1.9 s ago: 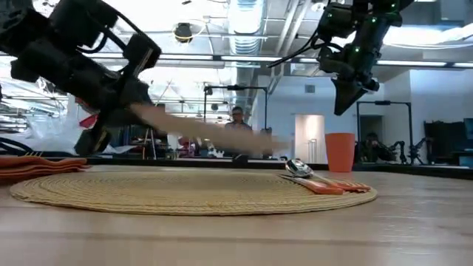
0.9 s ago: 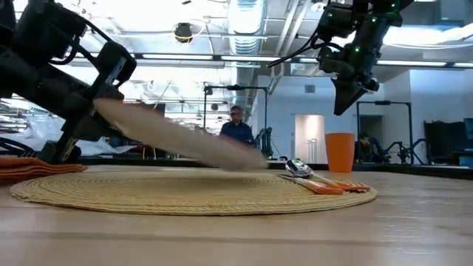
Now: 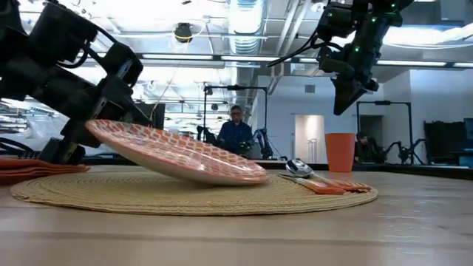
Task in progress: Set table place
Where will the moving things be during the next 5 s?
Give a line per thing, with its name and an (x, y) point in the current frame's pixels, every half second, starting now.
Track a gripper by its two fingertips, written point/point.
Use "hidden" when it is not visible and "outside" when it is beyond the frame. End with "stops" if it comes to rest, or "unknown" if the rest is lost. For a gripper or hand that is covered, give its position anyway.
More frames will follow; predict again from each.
orange patterned plate: (176, 153) (184, 160) (180, 171) stops
round woven placemat: (194, 192) (205, 193) stops
folded orange napkin: (35, 169) (35, 169) (35, 169) (35, 169) (35, 169) (35, 169) (35, 169) (40, 171) (45, 171) stops
metal fork: (21, 157) (21, 157) (21, 157) (21, 157) (21, 157) (21, 157) (21, 157) (34, 158) (48, 158) (53, 158) (53, 158)
orange-handled knife: (316, 185) (325, 186) stops
left gripper: (153, 129)/(143, 146) (160, 143)/(137, 154) (149, 140)/(127, 147) (65, 95)/(53, 93) (19, 106)/(15, 106) outside outside (0, 164)/(0, 166) (7, 163)/(0, 166) (40, 134)/(32, 134) (70, 109)/(64, 108)

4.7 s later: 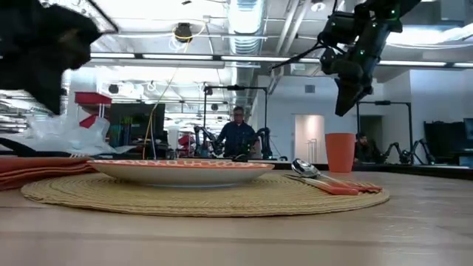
orange cup: (340, 152) (340, 152) (339, 152) (336, 149) (322, 135) (326, 146) (323, 148) stops
left gripper: (60, 115)/(54, 113) (76, 105)/(71, 104) (93, 95)/(87, 96) (106, 87)/(101, 89) (106, 87)/(101, 89) (106, 89)/(101, 90) (106, 88)/(101, 90) (118, 86)/(114, 88) (137, 83)/(133, 86) (141, 78)/(139, 82) (139, 76)/(137, 82)
right gripper: (341, 116)/(336, 114) (339, 126)/(336, 124) (337, 136)/(337, 133) (333, 140)/(335, 138) (322, 123)/(321, 121) (326, 134)/(325, 131) (323, 125)/(323, 124) (334, 102)/(334, 97) (351, 73)/(355, 60) (362, 80)/(367, 66) (367, 94)/(372, 81)

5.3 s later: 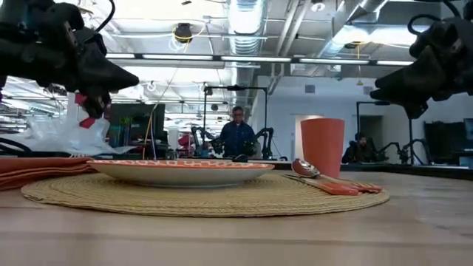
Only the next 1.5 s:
left gripper: (139, 78)/(137, 83) (132, 111)/(128, 117) (120, 128)/(117, 134) (120, 128)/(117, 134)

